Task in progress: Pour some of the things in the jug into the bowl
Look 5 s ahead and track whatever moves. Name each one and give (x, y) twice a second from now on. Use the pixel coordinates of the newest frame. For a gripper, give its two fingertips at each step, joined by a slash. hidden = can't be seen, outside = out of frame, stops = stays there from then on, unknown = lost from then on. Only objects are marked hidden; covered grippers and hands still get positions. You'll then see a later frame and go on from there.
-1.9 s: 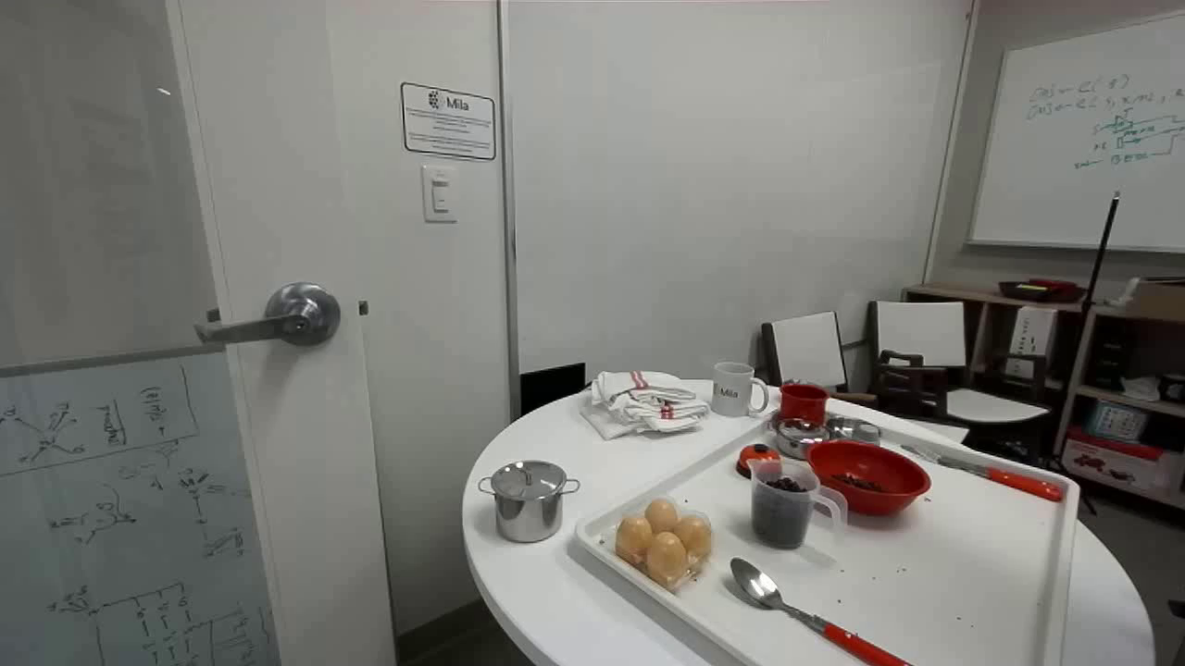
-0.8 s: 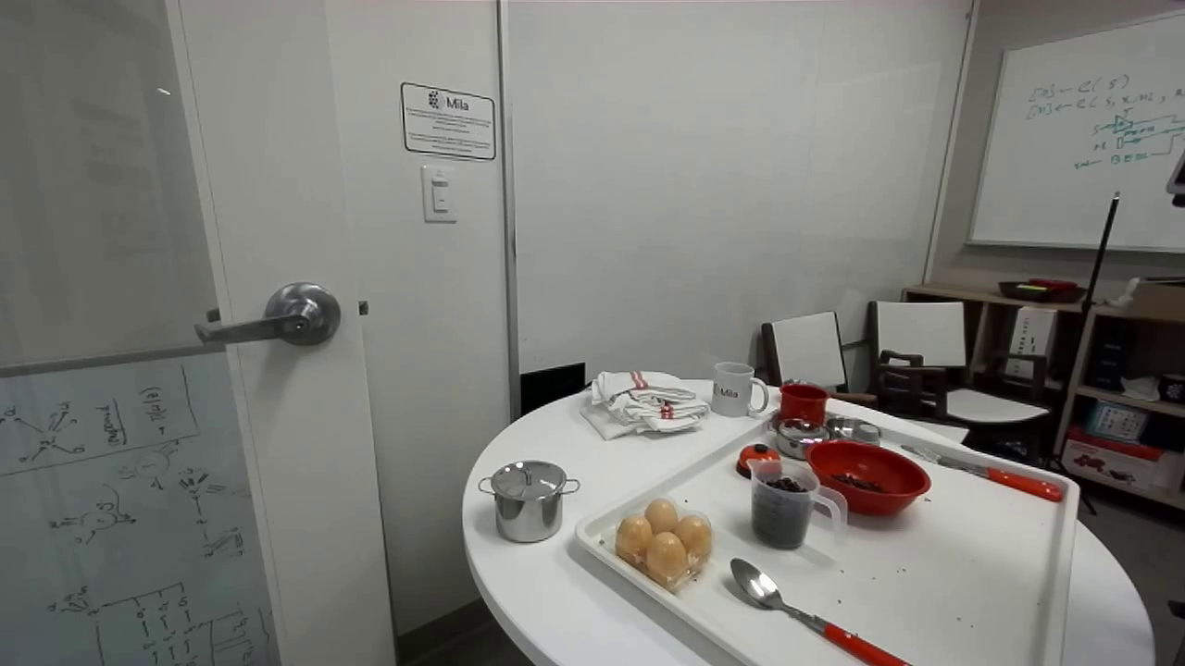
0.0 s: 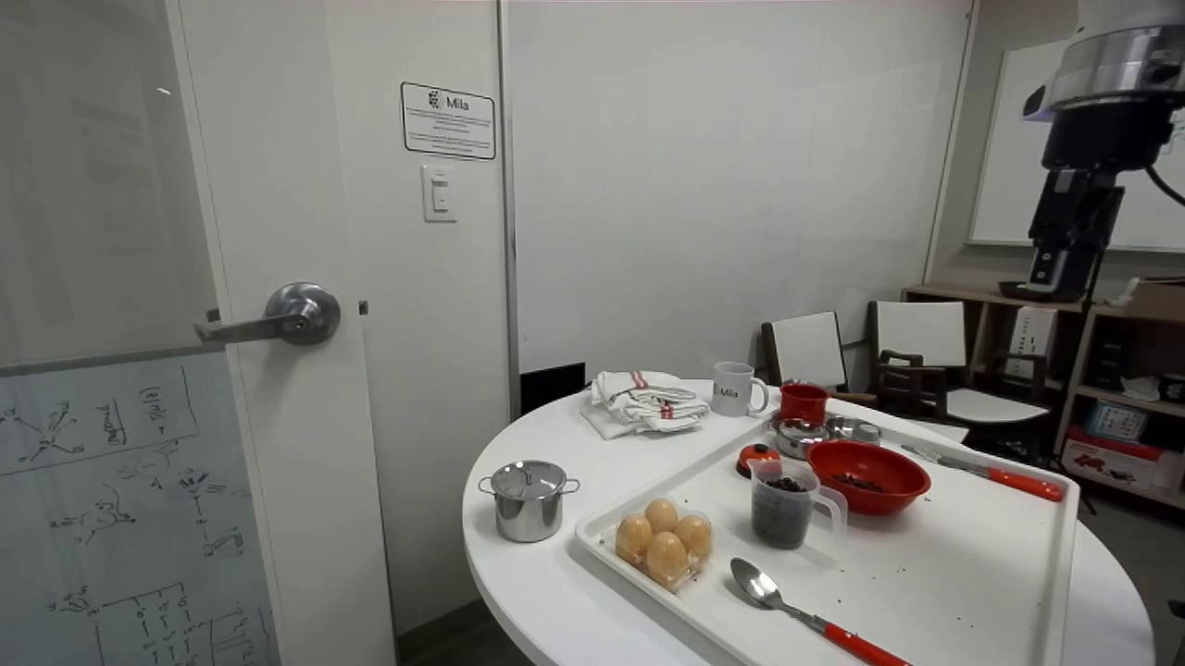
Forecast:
clear plastic jug with dark contents: (789, 505) (789, 505) (789, 505) (789, 505) (789, 505) (789, 505) (789, 505) (789, 505) (789, 502) (789, 504) (791, 476)
gripper: (1067, 288)/(1040, 289) (1034, 298)/(1006, 301) (1014, 328)/(975, 335) (960, 413)/(924, 433) (905, 466)/(874, 494) (887, 476)/(852, 502) (882, 498)/(844, 524) (863, 499)/(824, 523) (849, 514)/(832, 524) (849, 520)/(837, 527) (849, 493)/(836, 499)

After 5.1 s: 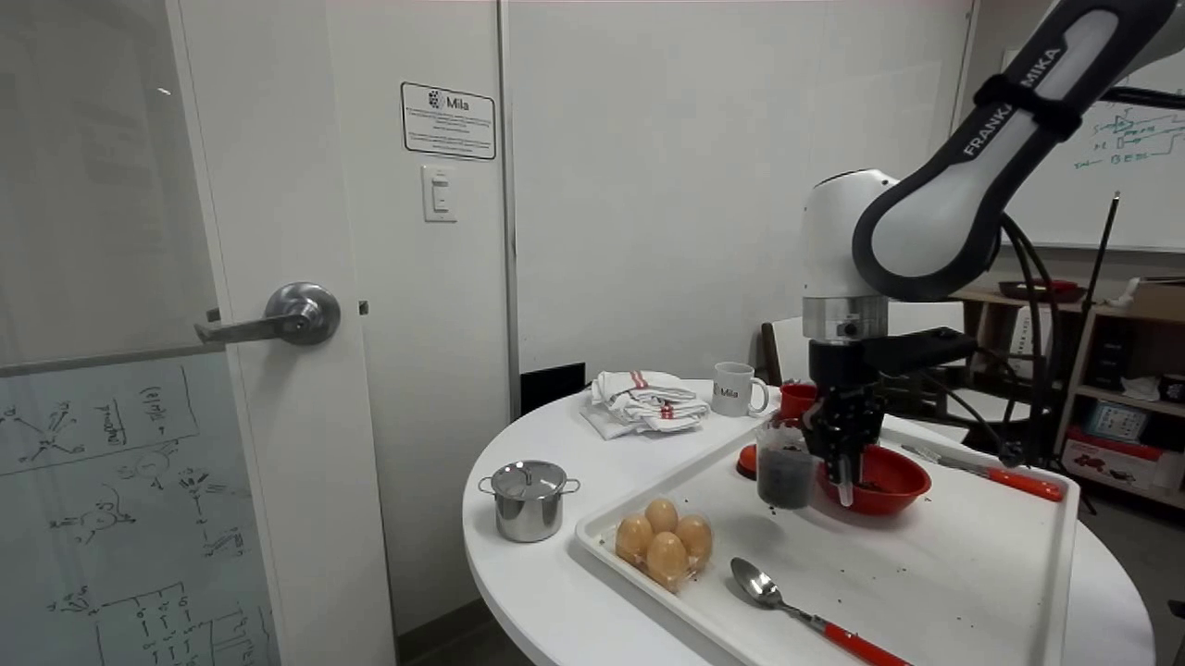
clear plastic jug with dark contents: (792, 466) (800, 451) (808, 436) (815, 422) (820, 424) (814, 420) (823, 414) (833, 420) (843, 407) (851, 398) (854, 400)
gripper: (850, 481)/(837, 486) (866, 456)/(848, 460) (851, 442)/(830, 443) (846, 441)/(825, 440) (831, 443)/(811, 439) (825, 422)/(804, 415) (841, 409)/(820, 401) (853, 417)/(832, 411) (866, 387)/(846, 380) (879, 374)/(857, 369) (881, 386)/(859, 381)

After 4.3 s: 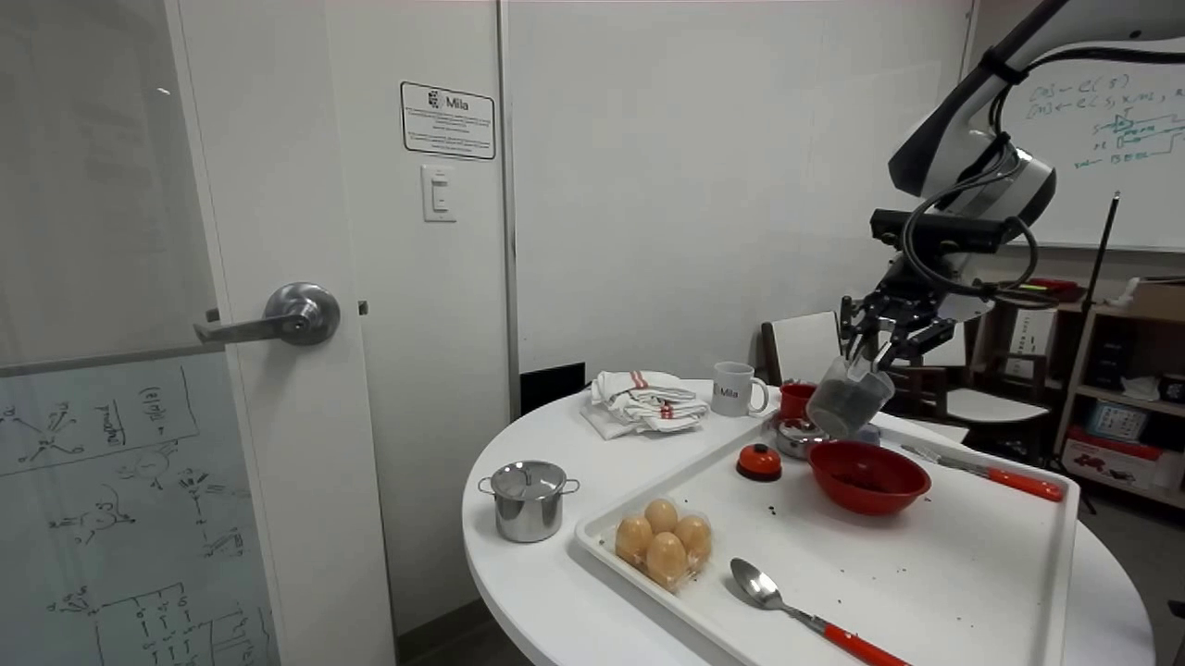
clear plastic jug with dark contents: (850, 398) (853, 400) (856, 402) (859, 401) (861, 388) (860, 389) (850, 401) (834, 413) (815, 407) (808, 426) (826, 464)
gripper: (877, 374)/(856, 368) (880, 385)/(857, 379) (883, 387)/(861, 383) (883, 366)/(862, 363) (886, 349)/(864, 347) (886, 346)/(864, 344) (871, 369)/(849, 366) (857, 386)/(835, 382) (838, 389)/(815, 385) (833, 433)/(810, 428) (848, 480)/(825, 475)

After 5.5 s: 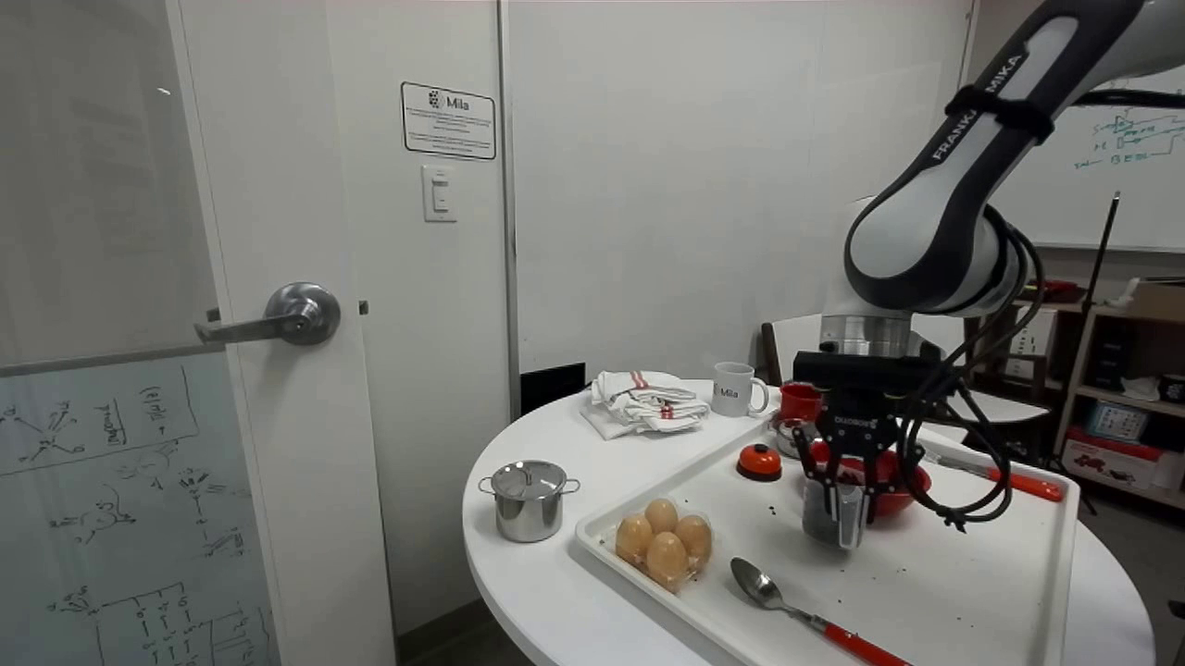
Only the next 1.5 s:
gripper: (862, 526)/(837, 520) (867, 543)/(818, 528) (879, 526)/(799, 501) (913, 459)/(827, 445)

